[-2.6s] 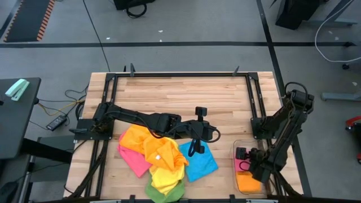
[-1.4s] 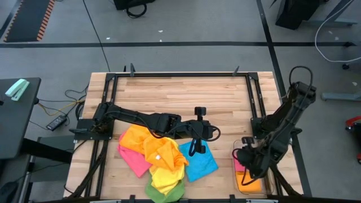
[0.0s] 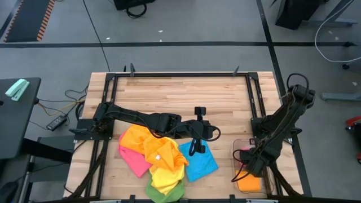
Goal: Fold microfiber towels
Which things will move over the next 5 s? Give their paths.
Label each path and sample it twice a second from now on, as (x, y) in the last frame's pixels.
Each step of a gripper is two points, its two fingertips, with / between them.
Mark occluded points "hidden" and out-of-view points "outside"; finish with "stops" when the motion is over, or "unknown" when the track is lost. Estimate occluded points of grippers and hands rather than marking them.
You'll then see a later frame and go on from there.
robot's left gripper: (216, 127)/(216, 128) (213, 133)/(213, 134) (210, 132)/(210, 133) (204, 135)/(203, 140) (200, 133)/(199, 137) (198, 138)/(197, 141) (199, 146)/(198, 149) (198, 148)/(197, 150) (203, 149)/(200, 154) (203, 148)/(203, 148) (194, 142)/(193, 142)
robot's right gripper: (255, 163)/(254, 159) (249, 156)/(247, 151) (238, 139)/(237, 134) (224, 132)/(224, 127) (216, 131)/(216, 126) (214, 129)/(215, 124) stops

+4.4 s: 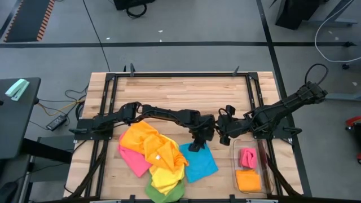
blue microfiber towel: (198, 161) (199, 157) (199, 152) (196, 128) (192, 106) (191, 112) (192, 128) (192, 131) (192, 115) (196, 102) (195, 114)
robot's left gripper: (205, 147)/(204, 150) (196, 143)/(196, 143) (193, 135)/(193, 135) (197, 114)/(196, 114) (199, 92)/(199, 93) (201, 86)/(201, 88) (199, 106)/(199, 107) (198, 110)/(198, 110) (200, 82)/(200, 82) (195, 85)/(195, 85) (198, 106)/(198, 106)
robot's right gripper: (213, 127)/(214, 122) (213, 127)/(214, 123) (220, 116)/(220, 111) (220, 111)/(221, 107) (211, 119)/(211, 114) (204, 123)/(204, 118) (209, 133)/(208, 128) (220, 121)/(219, 116) (214, 124)/(213, 119) (212, 122)/(212, 118) (209, 126)/(209, 122)

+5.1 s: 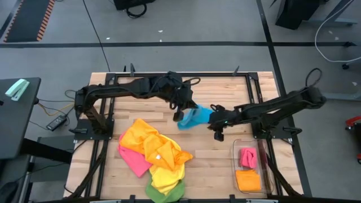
blue microfiber towel: (195, 116) (192, 122) (190, 125) (190, 125) (190, 125) (190, 125) (190, 125) (190, 125) (188, 125) (184, 120) (179, 117)
robot's left gripper: (198, 108)/(198, 109) (190, 108)/(190, 109) (172, 116)/(172, 117) (171, 107)/(170, 113) (179, 126)/(176, 132) (184, 129)/(181, 135) (185, 133)/(182, 138) (185, 137)/(185, 138) (183, 116)/(183, 117) (168, 92)/(168, 92) (162, 88)/(164, 95)
robot's right gripper: (207, 128)/(208, 123) (200, 133)/(200, 129) (201, 134)/(201, 130) (201, 136)/(201, 132) (200, 135)/(200, 131) (207, 133)/(207, 129) (211, 128)/(211, 123) stops

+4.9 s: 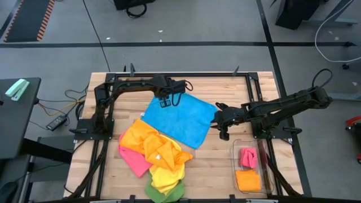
blue microfiber towel: (179, 117) (179, 117) (180, 117) (183, 116) (186, 115) (186, 115) (186, 115) (186, 115) (186, 115) (187, 116) (190, 117)
robot's left gripper: (160, 86)/(162, 93) (173, 105)/(173, 112) (172, 116)/(170, 121) (166, 114)/(165, 118) (171, 114)/(170, 118) (176, 103)/(176, 106) (167, 89)/(168, 92) (164, 88)/(168, 93) (165, 92)/(165, 92) (170, 92)/(170, 93) (187, 99)/(187, 99)
robot's right gripper: (211, 127)/(211, 123) (205, 125)/(205, 122) (198, 140)/(197, 138) (209, 141)/(209, 139) (221, 123)/(221, 122) (216, 113)/(217, 111) (212, 115)/(213, 114) (211, 115)/(211, 113) (211, 115)/(211, 114) (211, 116)/(212, 114) (209, 122)/(209, 120)

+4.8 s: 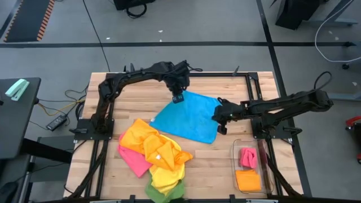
robot's left gripper: (181, 95)/(181, 95) (193, 102)/(193, 102) (195, 102)/(195, 102) (194, 104)/(194, 104) (194, 103)/(194, 104) (194, 103)/(194, 103) (192, 103)/(192, 107) (192, 102)/(193, 108) (191, 102)/(192, 104) (186, 107)/(186, 107) (176, 114)/(176, 115)
robot's right gripper: (211, 119)/(212, 117) (207, 116)/(207, 114) (200, 109)/(202, 105) (196, 104)/(197, 100) (196, 104)/(197, 100) (196, 102)/(197, 101) (198, 103)/(198, 103) (197, 103)/(197, 102) (196, 103)/(197, 101) (200, 109)/(201, 105) (201, 111)/(201, 105)

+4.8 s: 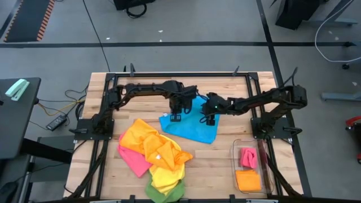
blue microfiber towel: (192, 119) (192, 119) (193, 118) (193, 118) (193, 118) (193, 118) (193, 118) (193, 118) (194, 116) (188, 112) (181, 108)
robot's left gripper: (177, 112)/(177, 113) (172, 116)/(172, 117) (175, 117)/(175, 118) (164, 120)/(164, 123) (162, 113)/(163, 119) (162, 111)/(164, 115) (162, 116)/(163, 118) (164, 115)/(164, 116) (159, 107)/(159, 107) (151, 107)/(151, 107) (140, 96)/(140, 96)
robot's right gripper: (201, 112)/(201, 105) (202, 109)/(202, 105) (205, 106)/(205, 105) (204, 108)/(205, 107) (204, 108)/(204, 107) (204, 109)/(204, 108) (204, 109)/(204, 108) (203, 108)/(204, 107) (196, 94)/(196, 92) (189, 88)/(189, 86) (175, 74)/(175, 73)

